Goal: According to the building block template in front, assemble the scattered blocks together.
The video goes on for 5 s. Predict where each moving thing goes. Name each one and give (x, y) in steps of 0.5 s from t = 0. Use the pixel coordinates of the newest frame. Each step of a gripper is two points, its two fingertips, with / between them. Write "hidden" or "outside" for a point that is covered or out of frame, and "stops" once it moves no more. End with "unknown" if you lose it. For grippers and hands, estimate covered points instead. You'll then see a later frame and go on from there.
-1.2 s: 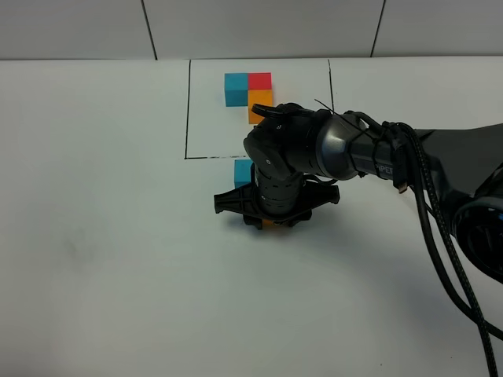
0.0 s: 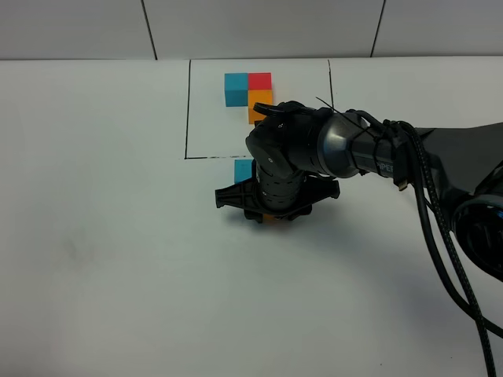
black robot gripper: (259, 219)/(292, 218) (259, 219)/(292, 217) (259, 218)/(292, 216) (259, 217)/(292, 216) (259, 217)/(292, 216) (259, 216)/(292, 215) (276, 200)/(321, 193) (292, 183)/(352, 169) (319, 164)/(390, 146) (395, 135)/(466, 123) outside

